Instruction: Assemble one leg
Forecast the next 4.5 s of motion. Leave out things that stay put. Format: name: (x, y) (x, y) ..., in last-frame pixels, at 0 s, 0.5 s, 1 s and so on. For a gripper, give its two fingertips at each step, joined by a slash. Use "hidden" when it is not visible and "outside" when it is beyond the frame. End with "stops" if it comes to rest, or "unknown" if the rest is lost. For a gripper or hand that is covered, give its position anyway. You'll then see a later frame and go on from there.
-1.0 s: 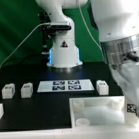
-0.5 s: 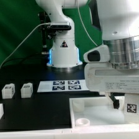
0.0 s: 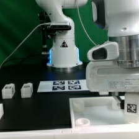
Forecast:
gripper: (124, 109)/outside (128, 108)/(138, 111) (134, 108)/(136, 113) (135, 107)/(135, 115) (128, 102)/outside (121, 106)/outside (129, 105)/outside (133, 105)/outside (135, 105)/(135, 111) outside

